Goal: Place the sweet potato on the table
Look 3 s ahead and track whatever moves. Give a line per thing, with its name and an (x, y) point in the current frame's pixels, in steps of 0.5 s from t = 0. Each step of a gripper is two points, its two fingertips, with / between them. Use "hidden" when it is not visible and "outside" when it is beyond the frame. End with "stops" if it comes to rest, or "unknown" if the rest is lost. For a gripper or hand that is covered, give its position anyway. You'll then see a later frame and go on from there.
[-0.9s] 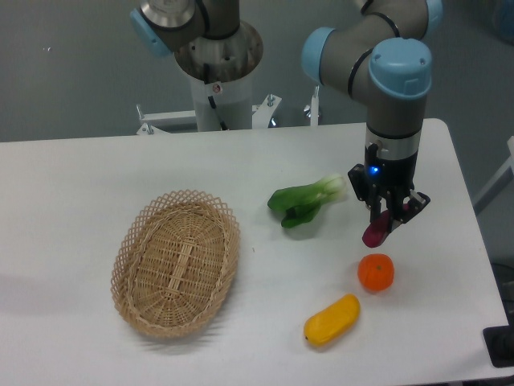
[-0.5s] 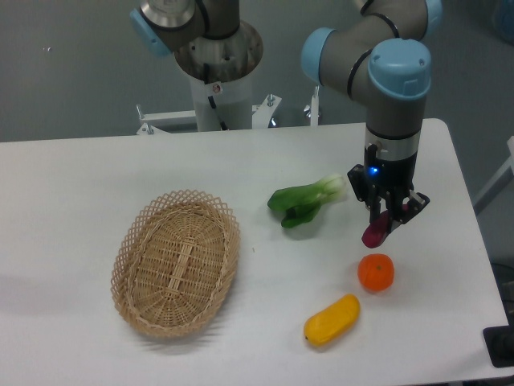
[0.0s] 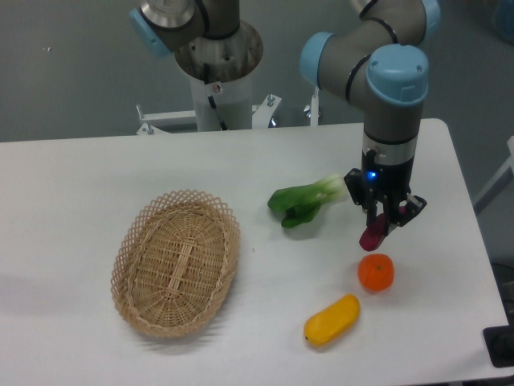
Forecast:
purple sweet potato: (375, 230) (357, 244) (327, 263) (305, 269) (323, 278) stops
gripper: (384, 229)/(376, 225) (364, 244)/(356, 241) (330, 263)/(322, 262) (303, 265)/(294, 263) (327, 271)/(284, 262) (364, 269)/(313, 264) (421, 226)/(369, 213)

